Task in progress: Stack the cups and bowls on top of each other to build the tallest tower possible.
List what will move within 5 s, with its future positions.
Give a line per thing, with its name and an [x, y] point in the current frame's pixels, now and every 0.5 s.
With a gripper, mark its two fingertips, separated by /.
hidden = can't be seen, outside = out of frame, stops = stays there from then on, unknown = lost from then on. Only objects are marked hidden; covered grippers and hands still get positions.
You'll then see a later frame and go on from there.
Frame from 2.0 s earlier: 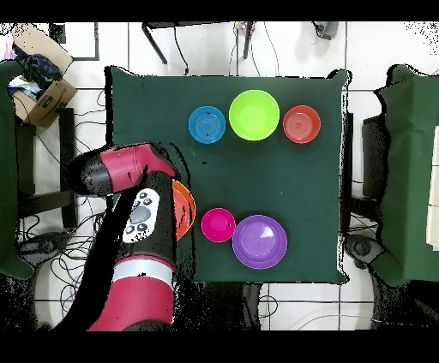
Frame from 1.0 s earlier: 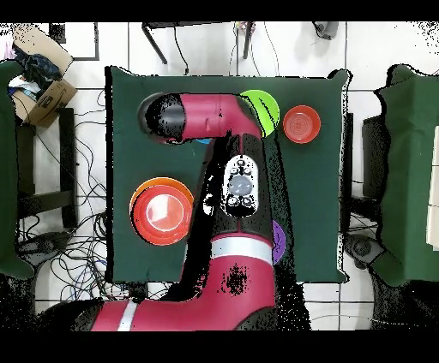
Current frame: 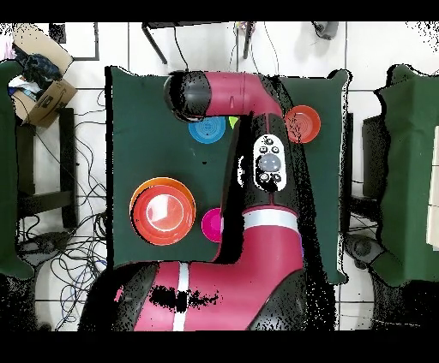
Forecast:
gripper: [200, 91]/[213, 97] [200, 100]/[212, 106] [201, 105]/[213, 111] [202, 97]/[214, 102] [212, 89]/[224, 94] [223, 83]/[236, 88] [229, 82]/[242, 87] [234, 91]/[247, 95] [234, 98]/[247, 102] [227, 103]/[240, 107] [217, 101]/[230, 104]

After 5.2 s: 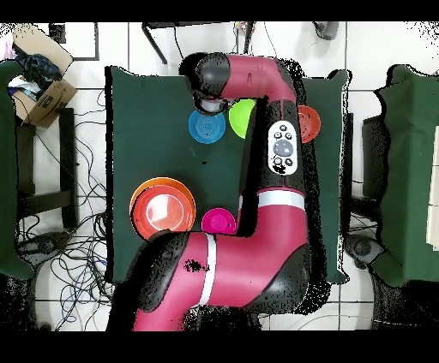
gripper: [213, 100]/[226, 102] [202, 97]/[216, 99] [191, 102]/[205, 103] [178, 104]/[191, 105] [167, 109]/[179, 109] [165, 116]/[178, 116] [172, 119]/[184, 118] [181, 120]/[193, 118] [185, 122]/[197, 121] [189, 125]/[201, 124] [187, 122]/[199, 120]

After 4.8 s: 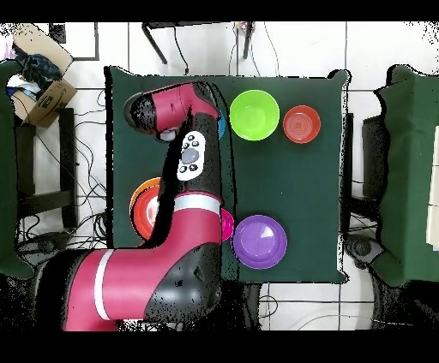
small blue cup: [207, 125] [207, 125] [207, 125] [207, 125] [207, 132] [205, 133] hidden hidden hidden [174, 181] [165, 188]
gripper: [189, 124]/[201, 123] [185, 121]/[197, 120] [185, 125]/[196, 123] [187, 128]/[197, 127] [193, 131]/[193, 131] [190, 130]/[190, 130] [181, 111]/[181, 111] [178, 128]/[178, 128] [167, 161]/[167, 161] [158, 179]/[158, 179] [147, 184]/[147, 184]

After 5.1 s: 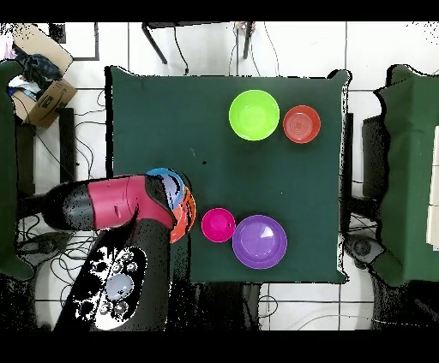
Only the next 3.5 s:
small blue cup: [163, 190] [164, 197] [169, 202] [172, 208] [173, 212] stops
gripper: [147, 187]/[147, 187] [148, 195]/[148, 195] [154, 200]/[154, 200] [157, 208]/[157, 208] [157, 211]/[157, 211] [156, 212]/[156, 212] [150, 213]/[162, 214] [148, 206]/[161, 208]

